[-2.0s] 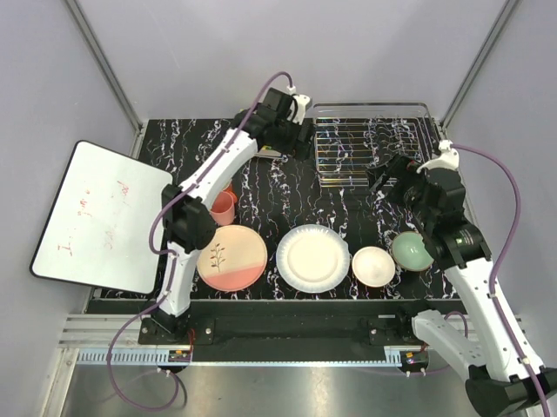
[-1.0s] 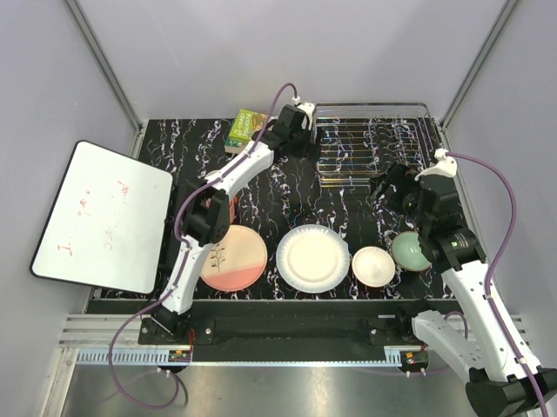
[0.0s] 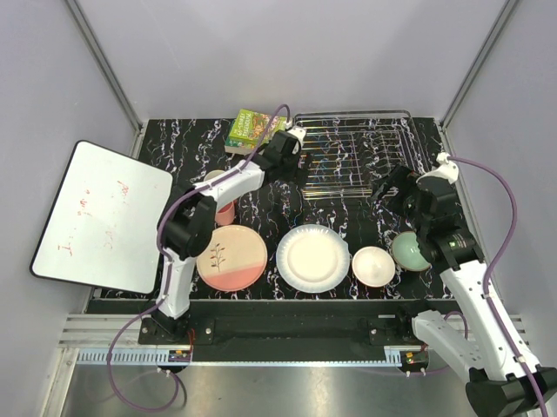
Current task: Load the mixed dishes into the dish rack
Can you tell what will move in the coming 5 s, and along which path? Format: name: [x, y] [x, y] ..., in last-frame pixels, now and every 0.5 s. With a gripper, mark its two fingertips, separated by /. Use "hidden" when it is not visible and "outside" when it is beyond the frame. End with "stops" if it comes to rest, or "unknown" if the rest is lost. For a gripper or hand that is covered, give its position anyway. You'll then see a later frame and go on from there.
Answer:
wire dish rack: [358, 155] [349, 163] [339, 173] [330, 182] [324, 182] stops
green bowl: [413, 251] [413, 251] [413, 251] [413, 251] [413, 251] [413, 251] hidden hidden hidden [410, 251] [405, 237]
robot's left gripper: [278, 171]/[303, 179] [275, 184]/[299, 195] [261, 198]/[284, 212] [244, 199]/[268, 211] [238, 195]/[263, 206] [243, 169]/[269, 180] [244, 161]/[270, 173] [244, 159]/[270, 171] [243, 160]/[269, 173] [240, 158]/[266, 171] [238, 157]/[264, 170]
robot's right gripper: [375, 182]/[401, 196] [390, 183]/[417, 201] [402, 175]/[426, 194] [383, 188]/[406, 204] [374, 185]/[399, 201] [402, 188]/[426, 211] [405, 238]/[426, 263] [398, 255]/[416, 279] [401, 254]/[418, 275] [409, 254]/[423, 272] [416, 251]/[419, 255]

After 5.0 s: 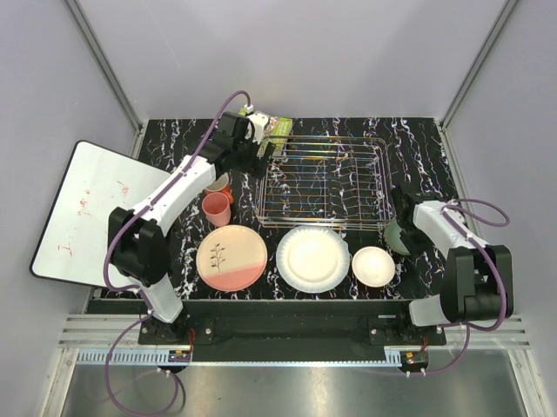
green bowl: [404, 236] [412, 240] [415, 242] [415, 242] [415, 242] [415, 242] [417, 233] [421, 219] [427, 214] [407, 181] hidden
robot's left gripper: [238, 157]/[264, 170] [237, 161]/[263, 173] [236, 160]/[263, 172] [233, 157]/[260, 169] [230, 158]/[257, 169] [227, 157]/[254, 168] [226, 157]/[253, 168] [226, 158]/[253, 168] [227, 158]/[253, 168] [225, 157]/[252, 167] [219, 149]/[248, 159]
robot's right gripper: [416, 252]/[418, 256] [425, 245]/[426, 247] [454, 217]/[454, 218] [415, 236]/[431, 258] [410, 249]/[423, 269] [410, 247]/[422, 266] [425, 244]/[432, 261] [428, 237]/[429, 238] [437, 235]/[437, 235] [431, 188]/[431, 188] [390, 143]/[390, 143]

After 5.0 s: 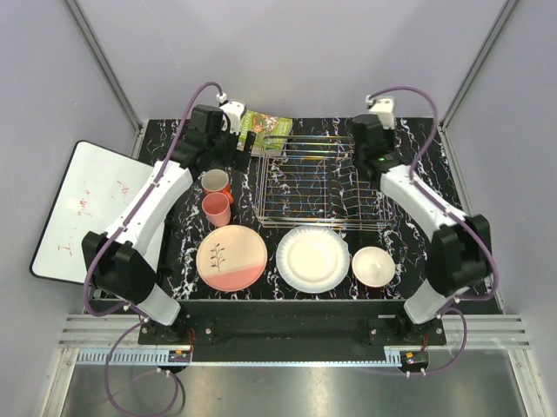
green bowl: hidden hidden [373, 156] [369, 164] stops
robot's left gripper: [219, 149]/[248, 159] [217, 149]/[246, 159] [216, 151]/[245, 161] [215, 153]/[244, 163] [215, 152]/[243, 163] [214, 151]/[243, 163] [214, 153]/[243, 164] [213, 157]/[242, 168] [213, 156]/[242, 167] [209, 150]/[238, 161] [199, 145]/[229, 155]
robot's right gripper: [394, 142]/[394, 142] [391, 137]/[391, 137] [384, 151]/[384, 151] [380, 158]/[380, 158] [367, 166]/[383, 161] [379, 202]/[403, 212] [369, 271]/[391, 281] [370, 273]/[392, 285] [367, 271]/[390, 284] [367, 267]/[393, 278] [367, 273]/[393, 280]

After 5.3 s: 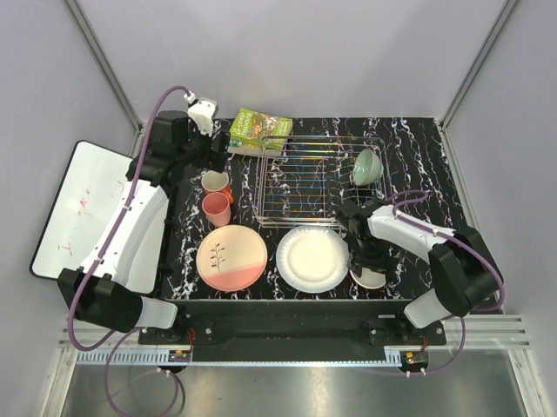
orange bowl with white inside: [369, 268] [363, 260] [361, 257] [360, 257] [358, 220] [359, 178] [368, 179] [371, 184] hidden hidden hidden
white plate: [312, 258] [306, 257] [303, 257] [299, 256] stops
robot's right gripper: [361, 276]/[388, 282] [358, 265]/[384, 272] [367, 270]/[382, 279] [368, 264]/[368, 264] [376, 248]/[376, 248] [377, 181]/[377, 181] [393, 180]/[393, 180] [387, 187]/[387, 187] [386, 191]/[386, 191] [375, 195]/[391, 192] [370, 204]/[396, 210]

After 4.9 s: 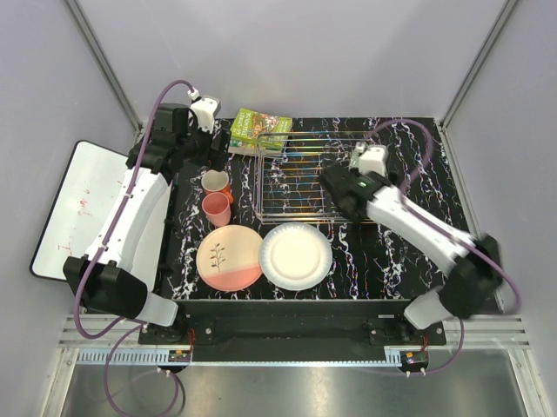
white plate: [295, 255] [295, 255] [295, 255] [295, 255] [295, 255] [295, 256] [306, 255] [322, 232] [331, 170] [333, 123] [338, 107]
robot's left gripper: [198, 146]/[227, 157] [197, 146]/[226, 157] [197, 146]/[226, 157] [195, 146]/[225, 158] [196, 146]/[225, 157] [196, 148]/[226, 159] [197, 148]/[226, 159] [211, 161]/[238, 167] [234, 162]/[260, 168] [242, 173]/[267, 179] [248, 179]/[268, 186]
robot's right gripper: [374, 195]/[399, 199] [333, 250]/[353, 252] [316, 265]/[335, 267] [319, 270]/[338, 273] [315, 258]/[331, 262] [319, 257]/[322, 258] [329, 264]/[333, 265] [344, 230]/[344, 230] [354, 163]/[354, 163] [350, 118]/[350, 118] [351, 98]/[351, 98]

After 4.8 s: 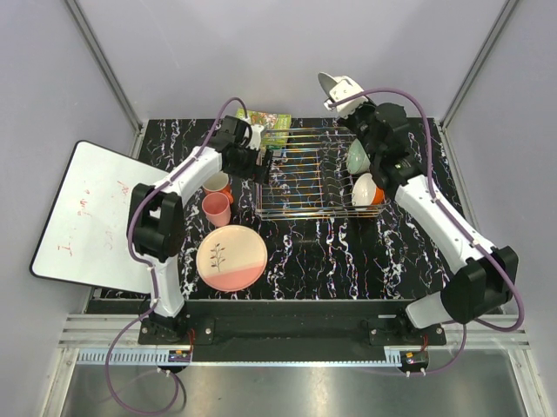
wire dish rack: [319, 173] [319, 173] [321, 178] [320, 191] [320, 195] stops
green bowl: [361, 155] [361, 156] [364, 163] [368, 182] [369, 187] stops
orange bowl with white inside: [367, 190] [368, 191] [369, 198] [368, 218] [367, 224] stops
white plate: [340, 102] [335, 111] [336, 115] [340, 132] [346, 140] [349, 146] [350, 152] [350, 152] [351, 152] hidden hidden
robot's left gripper: [244, 176]/[268, 183] [255, 180]/[266, 185] [256, 187]/[263, 191] [255, 194]/[260, 198] [255, 194]/[260, 198] [244, 181]/[264, 195] stops
robot's right gripper: [356, 97]/[356, 97] [347, 105]/[347, 105] [348, 105]/[348, 105] [350, 125]/[350, 125] [355, 133]/[355, 133] [356, 141]/[356, 141] [355, 146]/[355, 146] [354, 147]/[354, 147] [353, 149]/[353, 149] [352, 153]/[352, 153] [350, 153]/[350, 153]

